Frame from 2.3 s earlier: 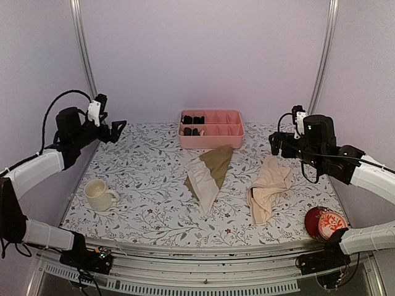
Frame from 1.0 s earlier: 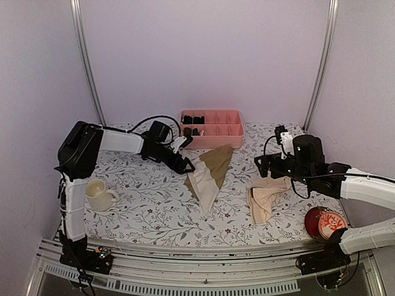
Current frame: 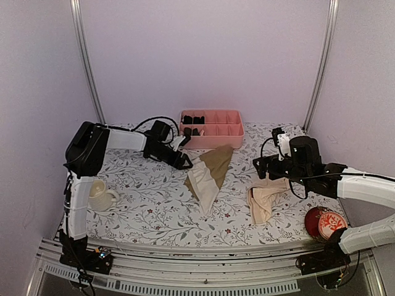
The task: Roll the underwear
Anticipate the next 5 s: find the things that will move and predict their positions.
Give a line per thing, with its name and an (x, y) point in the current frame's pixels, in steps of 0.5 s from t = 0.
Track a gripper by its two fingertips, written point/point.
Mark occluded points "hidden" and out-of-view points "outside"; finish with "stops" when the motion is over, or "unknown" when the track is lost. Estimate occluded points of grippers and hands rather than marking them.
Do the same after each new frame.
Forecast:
olive underwear with white waistband: (209, 176) (208, 176) (206, 176) (205, 176) (205, 176) (204, 176) (204, 179) (207, 190) (213, 199) stops
robot's left gripper: (183, 162)/(192, 167) (186, 165)/(191, 167) (188, 169)/(189, 169) (197, 149)/(197, 149) (197, 157)/(198, 157) (198, 154)/(198, 154) (196, 150)/(199, 152) (189, 146)/(194, 159) (212, 186)/(212, 210) (220, 186)/(221, 205) (220, 196)/(220, 210)
robot's right gripper: (253, 161)/(275, 157) (253, 163)/(275, 158) (247, 165)/(268, 158) (211, 179)/(233, 160) (187, 167)/(211, 151) (193, 162)/(207, 155) (206, 157)/(206, 157) (226, 164)/(226, 164) (248, 185)/(248, 185) (255, 190)/(255, 190) (255, 190)/(255, 190)

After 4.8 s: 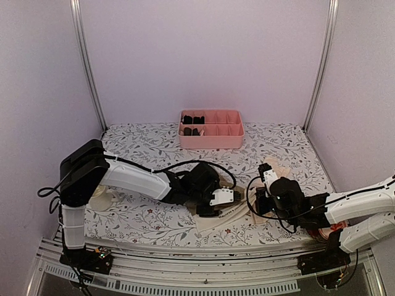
olive underwear with white waistband: (214, 200) (214, 200) (214, 198) (212, 193) (205, 201) (185, 213) (200, 188) (202, 187) (204, 192) (204, 199) (204, 200)
robot's left gripper: (221, 194)/(221, 212) (220, 197)/(220, 206) (219, 195)/(219, 195) (198, 146)/(198, 146) (166, 162)/(166, 163) (175, 166)/(175, 166) (182, 156)/(182, 156) (192, 157)/(192, 158) (198, 178)/(198, 179) (203, 194)/(203, 194) (204, 209)/(204, 210)
robot's right gripper: (255, 190)/(255, 190) (255, 190)/(255, 190) (254, 190)/(255, 190) (231, 162)/(231, 162) (224, 176)/(224, 175) (206, 174)/(206, 174) (220, 153)/(220, 153) (226, 156)/(226, 156) (231, 159)/(231, 158) (235, 165)/(236, 164) (235, 175)/(239, 172)

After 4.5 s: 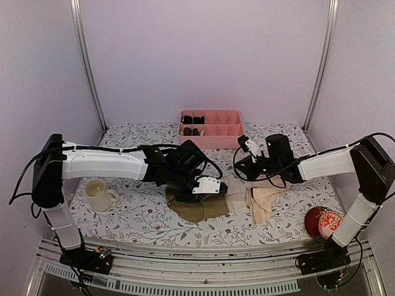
robot's left gripper: (203, 195)/(203, 195) (204, 210)/(204, 211) (198, 193)/(195, 218) (167, 177)/(170, 199) (168, 184)/(169, 192) (166, 169)/(167, 174) (156, 156)/(164, 178) (173, 183)/(175, 208) (176, 184)/(179, 208) (172, 186)/(173, 211) (200, 171)/(202, 193)
robot's right gripper: (235, 165)/(236, 165) (235, 176)/(239, 172) (233, 182)/(242, 176) (227, 180)/(237, 175) (227, 193)/(238, 187) (227, 198)/(239, 188) (221, 206)/(233, 193) (215, 215)/(225, 200) (218, 217)/(228, 201) (217, 215)/(228, 196) (222, 191)/(235, 181)

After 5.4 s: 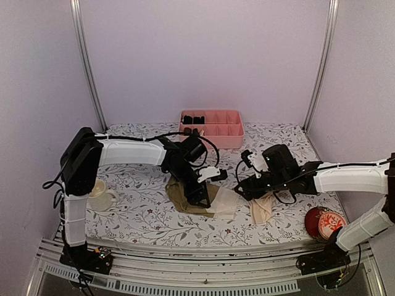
robot's left gripper: (207, 193)/(209, 207) (211, 199)/(213, 208) (210, 205)/(211, 212) (209, 209)/(209, 209) (212, 200)/(212, 200) (209, 206)/(207, 215) (208, 191)/(203, 216) (175, 167)/(183, 189) (167, 166)/(178, 186) (168, 168)/(178, 188) (176, 170)/(185, 190)
robot's right gripper: (235, 189)/(249, 182) (238, 186)/(253, 179) (239, 185)/(254, 178) (233, 193)/(243, 186) (227, 199)/(235, 189) (225, 204)/(233, 190) (225, 200)/(235, 186) (200, 201)/(213, 186) (206, 222)/(214, 204) (204, 225)/(207, 202) (203, 228)/(203, 208)

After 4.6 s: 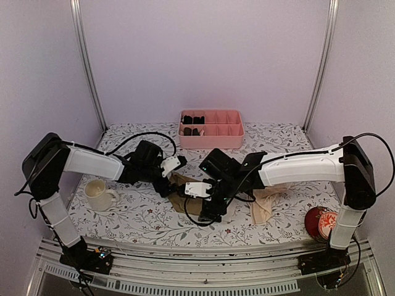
robot's left gripper: (169, 169)/(179, 189) (180, 175)/(188, 196) (182, 183)/(188, 204) (182, 182)/(188, 204) (182, 182)/(188, 204) (182, 182)/(188, 204) (182, 182)/(188, 203) (181, 182)/(188, 203) (181, 182)/(188, 203) (179, 180)/(186, 201) (177, 175)/(183, 197)
robot's right gripper: (199, 220)/(201, 198) (204, 229)/(204, 210) (207, 234)/(207, 216) (215, 247)/(215, 233) (222, 235)/(225, 218) (222, 231)/(225, 216) (216, 225)/(220, 212) (220, 223)/(222, 218) (223, 224)/(223, 221) (224, 223)/(224, 223) (224, 215)/(225, 215)

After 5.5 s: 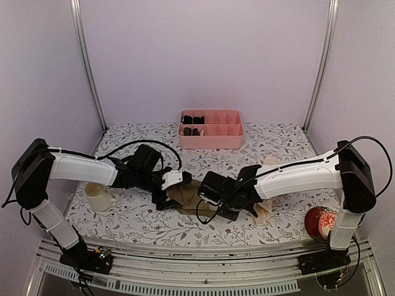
olive underwear with white waistband: (202, 199) (202, 199) (202, 199) (203, 199) (203, 199) (203, 197) (199, 196) (197, 197) (201, 189) (205, 181) (207, 183)
robot's left gripper: (180, 183)/(181, 207) (184, 202)/(181, 219) (185, 189)/(185, 210) (184, 187)/(185, 208) (187, 196)/(187, 204) (189, 176)/(189, 177) (183, 160)/(183, 161) (164, 171)/(164, 171) (176, 158)/(176, 158) (188, 149)/(188, 149) (190, 157)/(190, 157)
robot's right gripper: (227, 204)/(228, 203) (229, 197)/(230, 196) (228, 192)/(229, 192) (230, 194)/(230, 194) (230, 194)/(230, 193) (228, 182)/(229, 181) (219, 176)/(219, 176) (211, 181)/(211, 180) (235, 147)/(235, 147) (235, 142)/(236, 142) (240, 152)/(240, 152)

